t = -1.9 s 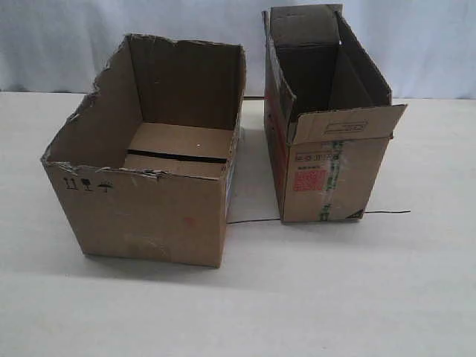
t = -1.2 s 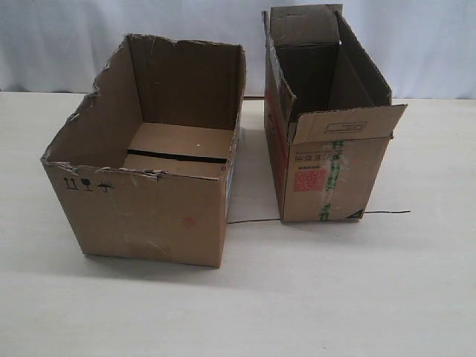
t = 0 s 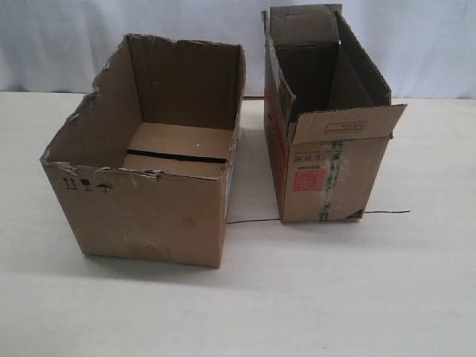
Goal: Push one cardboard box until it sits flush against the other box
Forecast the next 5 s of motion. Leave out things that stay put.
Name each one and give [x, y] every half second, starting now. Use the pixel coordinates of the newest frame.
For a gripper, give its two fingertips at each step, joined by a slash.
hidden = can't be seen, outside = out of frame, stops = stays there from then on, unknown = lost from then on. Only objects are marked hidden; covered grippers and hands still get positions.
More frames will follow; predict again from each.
wide torn-edged cardboard box: [148, 152] [148, 152] [148, 152] [148, 152] [148, 152] [148, 152] [150, 146] [153, 137] [162, 126] [170, 121] [170, 121]
black gripper: outside outside [60, 253]/[61, 261] [117, 260]/[119, 266] [134, 245]/[137, 250] [156, 222]/[159, 227] [166, 204]/[169, 208] [170, 189]/[173, 193] [183, 174]/[185, 179] [181, 164]/[183, 170] [39, 40]/[42, 51]

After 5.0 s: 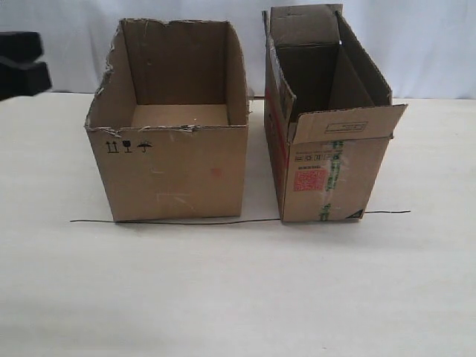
wide torn-edged cardboard box: [170, 121] [170, 121] [170, 121] [170, 121] [181, 119] [193, 120] [205, 121] stops
black gripper: [39, 40]/[42, 51] [27, 83]/[29, 91] [60, 95]/[61, 102] [94, 107]/[94, 112] [108, 100]/[108, 104] [121, 102]/[121, 106] [135, 103]/[135, 108] outside outside outside outside

